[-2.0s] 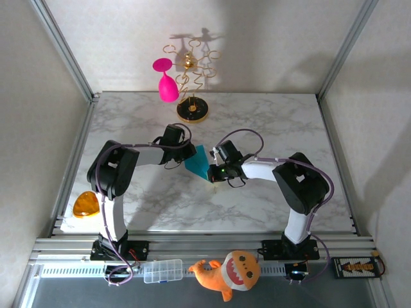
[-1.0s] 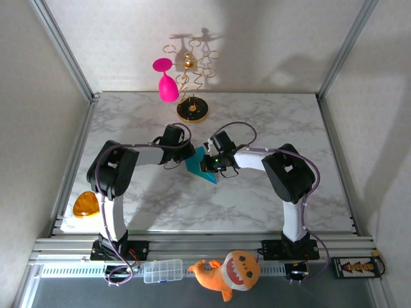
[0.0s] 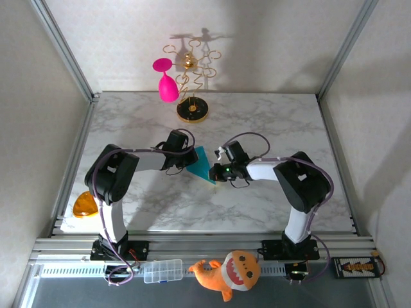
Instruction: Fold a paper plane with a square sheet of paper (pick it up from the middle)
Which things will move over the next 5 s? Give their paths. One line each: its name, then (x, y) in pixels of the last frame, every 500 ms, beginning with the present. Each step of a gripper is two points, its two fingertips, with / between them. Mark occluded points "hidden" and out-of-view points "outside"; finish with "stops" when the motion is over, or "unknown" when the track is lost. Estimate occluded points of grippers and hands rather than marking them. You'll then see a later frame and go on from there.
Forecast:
teal folded paper: (198, 162) (198, 161) (198, 161) (198, 161) (195, 159) (196, 145) (193, 144) (190, 142) (181, 140) (177, 141) (188, 152)
robot's left gripper: (196, 158)/(196, 158) (195, 157)/(197, 157) (180, 150)/(186, 144) (179, 157)/(186, 149) (176, 157)/(185, 146) (191, 151)/(197, 143) (197, 146)/(200, 142) (198, 142)/(199, 141) (187, 138)/(188, 137) (180, 142)/(181, 142) (191, 155)/(193, 156)
robot's right gripper: (209, 177)/(210, 177) (216, 181)/(219, 181) (206, 159)/(211, 160) (204, 160)/(208, 161) (204, 157)/(204, 157) (205, 143)/(205, 143) (203, 143)/(203, 143) (205, 141)/(207, 144) (228, 133)/(237, 136) (249, 131)/(263, 136) (253, 133)/(267, 139)

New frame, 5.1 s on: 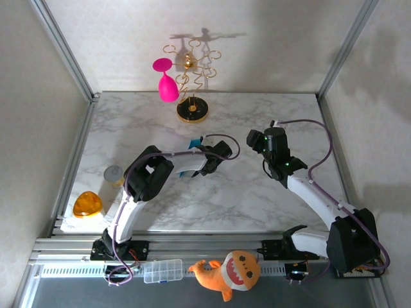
teal folded paper: (190, 155) (195, 156) (198, 157) (195, 157) (198, 158) (208, 163) (216, 167) stops
robot's left gripper: (192, 154)/(195, 156) (209, 162)/(216, 163) (201, 156)/(207, 155) (187, 160)/(191, 159) (194, 162)/(195, 162) (210, 169)/(213, 168) (208, 167)/(210, 167) (205, 170)/(207, 170) stops
robot's right gripper: (253, 134)/(267, 139) (253, 134)/(267, 140) (247, 136)/(260, 142) (241, 140)/(254, 146) (235, 146)/(246, 152) (234, 152)/(242, 160) (229, 157)/(238, 165) (222, 165)/(230, 174) (220, 171)/(227, 180) (219, 172)/(225, 179) (216, 169)/(221, 175)

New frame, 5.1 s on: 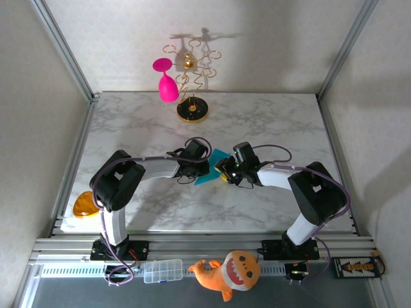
teal folded paper: (215, 167) (215, 166) (215, 165) (215, 165) (216, 164) (224, 159) (226, 159) (227, 160) (227, 160) (227, 161) (227, 164)
robot's left gripper: (205, 170)/(206, 169) (204, 170)/(205, 169) (204, 169)/(205, 169) (204, 169)/(206, 168) (200, 167)/(206, 164) (197, 159)/(212, 160) (206, 162)/(219, 173) (214, 164)/(220, 171) (214, 168)/(217, 173) (215, 171)/(217, 173) (216, 174)/(217, 175)
robot's right gripper: (216, 169)/(221, 175) (220, 173)/(224, 179) (216, 169)/(220, 174) (216, 171)/(218, 175) (217, 172)/(218, 172) (224, 164)/(225, 164) (225, 164)/(226, 164) (226, 164)/(226, 164) (227, 164)/(227, 164) (225, 161)/(230, 168) (230, 157)/(237, 167)

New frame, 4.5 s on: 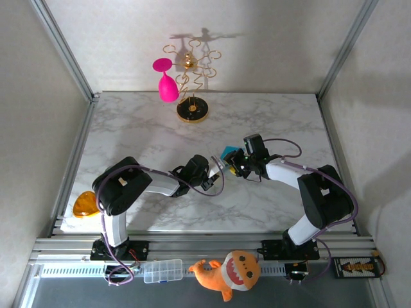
teal folded paper: (227, 160) (227, 164) (228, 163) (229, 162) (228, 162) (228, 163) (228, 163) (227, 163) (228, 164) (230, 167) (234, 166)
robot's right gripper: (225, 161)/(229, 168) (230, 157)/(236, 167) (233, 154)/(240, 164) (233, 159)/(241, 168) (230, 159)/(239, 168) (229, 158)/(237, 168) (230, 162)/(235, 169) (231, 166)/(232, 167) (230, 164)/(233, 168) (231, 158)/(239, 170) (239, 151)/(251, 167)

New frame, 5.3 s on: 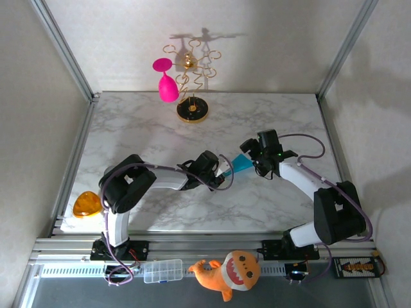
teal folded paper: (239, 165) (236, 163) (225, 161) stops
robot's left gripper: (222, 177)/(222, 177) (220, 175)/(220, 175) (216, 173)/(217, 173) (217, 173)/(217, 173) (218, 173)/(218, 173) (218, 173)/(218, 173) (217, 173)/(218, 173) (217, 173)/(218, 173) (215, 175)/(217, 174) (213, 176)/(215, 175) (212, 174)/(213, 174)
robot's right gripper: (245, 149)/(257, 165) (251, 149)/(263, 164) (236, 156)/(242, 162) (223, 163)/(225, 165) stops

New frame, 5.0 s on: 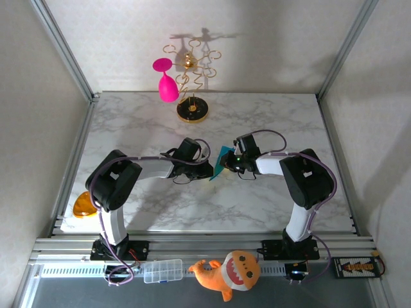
robot's left gripper: (212, 174)/(213, 174) (212, 176)/(213, 175) (213, 176)/(213, 176) (213, 177)/(213, 177) (215, 177)/(215, 177) (218, 179)/(218, 179) (218, 179)/(218, 179) (217, 177)/(220, 178) (219, 175)/(224, 179) stops
robot's right gripper: (221, 163)/(223, 165) (220, 163)/(223, 165) (220, 162)/(223, 164) (225, 152)/(232, 156) (240, 149)/(249, 156) (239, 153)/(250, 162) (233, 160)/(240, 166) (236, 163)/(236, 164) stops

